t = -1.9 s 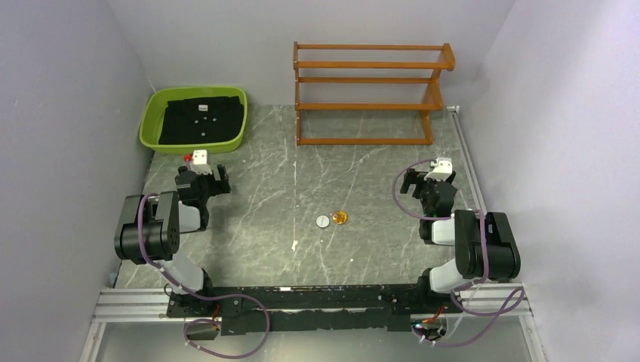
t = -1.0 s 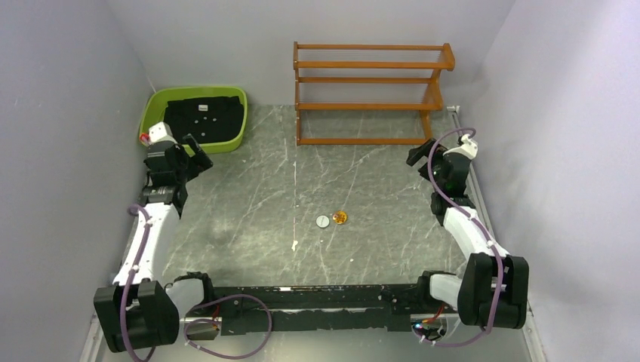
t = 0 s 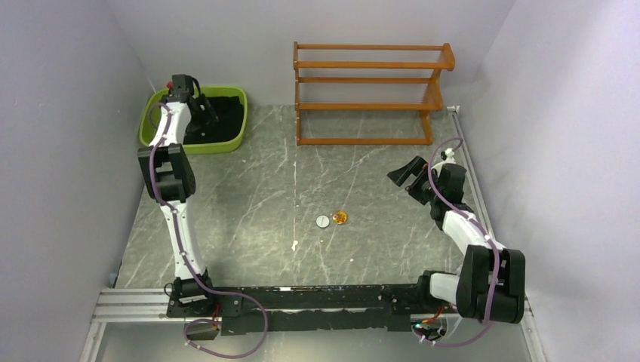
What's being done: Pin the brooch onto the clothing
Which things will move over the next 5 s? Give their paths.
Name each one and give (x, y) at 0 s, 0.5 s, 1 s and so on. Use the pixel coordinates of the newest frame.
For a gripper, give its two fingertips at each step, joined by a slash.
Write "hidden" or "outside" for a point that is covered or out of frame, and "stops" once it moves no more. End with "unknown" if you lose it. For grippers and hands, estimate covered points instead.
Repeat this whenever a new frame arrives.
black button-up shirt: (202, 120) (200, 113) (199, 106) (188, 113) (192, 152) (207, 182) (217, 191) (222, 194) stops
round white badge: (322, 221) (322, 221) (322, 221) hidden hidden (339, 222) (345, 229) (347, 232) stops
robot's left gripper: (192, 135)/(213, 125) (203, 145)/(208, 143) (203, 120)/(203, 120) (157, 61)/(157, 61) (172, 123)/(172, 123) (195, 165)/(195, 165) (207, 166)/(207, 166) (213, 169)/(213, 169) (214, 172)/(214, 172) stops
robot's right gripper: (389, 174)/(406, 187) (388, 173)/(406, 185) (372, 174)/(392, 181) (321, 215)/(339, 208) (300, 244)/(301, 242) (320, 218)/(320, 218) (361, 219)/(361, 219) (356, 211)/(360, 210) (334, 235)/(338, 232) (346, 232)/(360, 228) (342, 233)/(361, 227)

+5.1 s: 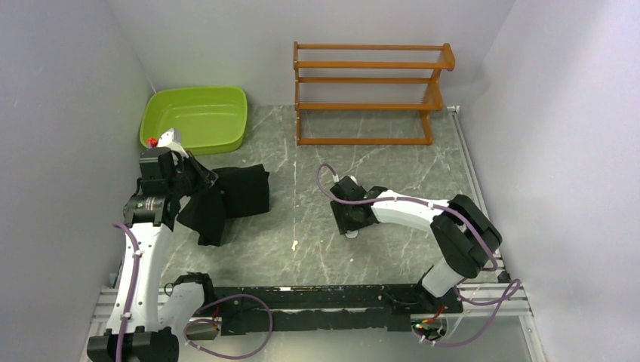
black button-up shirt: (224, 199) (224, 199) (224, 200) (226, 202) (226, 202) (227, 204) (253, 204) (317, 218) (321, 219) (317, 211) (302, 198)
gold brooch: hidden (343, 215) (343, 215) (343, 216) (346, 215) (363, 212) (388, 211) stops
round white badge: (351, 232) (412, 271) (414, 264) stops
robot's left gripper: (215, 175)/(215, 175) (215, 176)/(215, 176) (217, 176)/(217, 176) (218, 180)/(218, 180) (218, 181)/(218, 181) (223, 182)/(223, 182) (262, 173)/(262, 173) (258, 190)/(284, 195) (260, 240)/(281, 228) (288, 209)/(288, 209) (271, 133)/(271, 133)
robot's right gripper: (343, 230)/(357, 226) (364, 222)/(376, 221) (345, 225)/(368, 218) (333, 220)/(353, 212) (336, 216)/(349, 210) (355, 211)/(369, 208) (368, 186)/(393, 188) (358, 182)/(383, 181) (343, 188)/(363, 188) (341, 195)/(341, 195) (352, 145)/(352, 145)

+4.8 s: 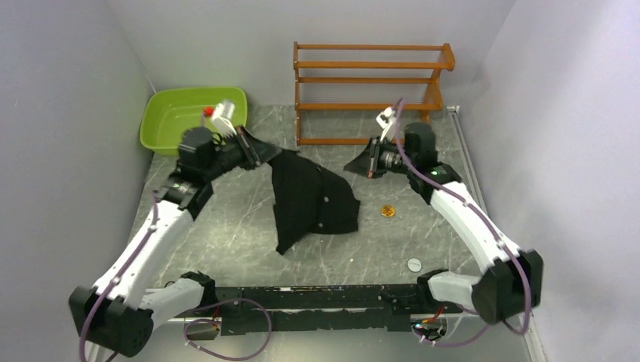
black button-up shirt: (309, 198) (288, 198) (282, 206) (283, 206) (292, 152) (293, 167) (290, 210) (290, 232) (291, 234) (294, 233) (300, 232)
robot's left gripper: (279, 149)/(279, 149) (265, 199)/(265, 199) (253, 254)/(253, 254) (249, 249)/(249, 249) (245, 193)/(245, 193) (171, 95)/(171, 95) (205, 93)/(205, 93) (215, 150)/(243, 147) (220, 189)/(247, 179) (228, 222)/(251, 207) (237, 210)/(258, 198)
robot's right gripper: (345, 167)/(345, 167) (348, 159)/(351, 158) (290, 188)/(306, 181) (268, 174)/(281, 166) (308, 131)/(308, 130) (405, 89)/(406, 88) (359, 102)/(359, 102) (328, 166)/(348, 165) (348, 177)/(370, 177) (361, 192)/(361, 192) (381, 198)/(385, 200)

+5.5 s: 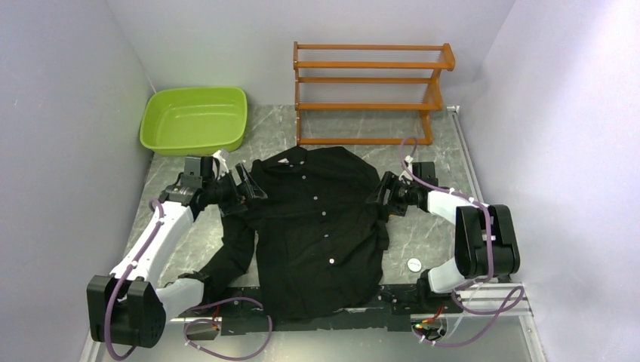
black button-up shirt: (307, 231) (307, 231) (307, 231) (307, 234) (307, 242) (307, 249) (306, 256) (306, 258) (312, 229) (300, 162) (305, 178)
gold brooch: (397, 210) hidden (424, 209) (424, 209) hidden hidden (424, 209) stops
robot's left gripper: (247, 207)/(265, 196) (246, 207)/(265, 197) (232, 194)/(254, 183) (241, 180)/(257, 170) (254, 172)/(254, 172) (242, 215)/(265, 207) (245, 203)/(268, 197) (274, 216)/(281, 215) (269, 172)/(269, 172) (221, 85)/(221, 85) (179, 81)/(179, 81)
robot's right gripper: (367, 201)/(381, 209) (407, 200)/(427, 217) (370, 171)/(391, 178) (341, 163)/(358, 166) (351, 180)/(351, 180) (367, 210)/(388, 213) (363, 188)/(385, 191) (361, 209)/(362, 209) (367, 159)/(367, 159) (410, 98)/(410, 98) (460, 112)/(461, 112)

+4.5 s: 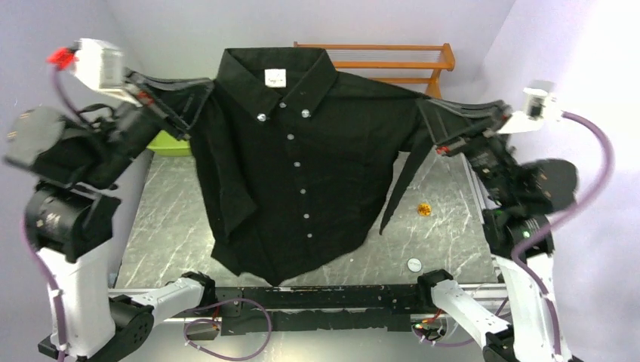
black button-up shirt: (299, 157) (305, 180) (311, 203) (312, 226) (311, 233) (311, 233) (311, 233) (311, 233) (305, 230) stops
robot's left gripper: (212, 78)/(212, 78) (177, 83)/(177, 83) (187, 78)/(187, 78) (249, 125)/(249, 125) (220, 125)/(246, 121) (216, 193)/(241, 181) (211, 221)/(233, 203) (225, 239)/(227, 238) (180, 203)/(182, 202) (166, 185)/(195, 182) (257, 152)/(274, 151)
robot's right gripper: (420, 95)/(420, 95) (462, 118)/(463, 117) (434, 121)/(434, 121) (369, 136)/(369, 136) (360, 132)/(384, 136) (325, 195)/(346, 196) (323, 191)/(343, 194) (323, 189)/(343, 192) (324, 188)/(344, 192) (327, 189)/(347, 191) (329, 185)/(349, 185)

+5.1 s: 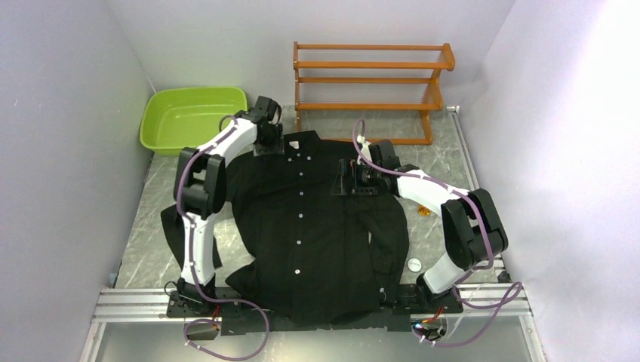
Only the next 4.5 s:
gold brooch: (424, 209) (424, 209) hidden (424, 209) (418, 205) (411, 201) stops
robot's left gripper: (267, 158)/(280, 157) (278, 148)/(279, 148) (276, 144)/(287, 142) (276, 143)/(296, 144) (276, 168)/(294, 167) (300, 176)/(317, 177) (385, 188)/(394, 189) (397, 193)/(404, 191) (400, 193)/(407, 191) (405, 197)/(411, 196)
robot's right gripper: (331, 192)/(351, 192) (369, 175)/(392, 180) (399, 191)/(425, 204) (420, 209)/(438, 229) (420, 196)/(429, 208) (413, 196)/(418, 202) (414, 199)/(419, 206) stops

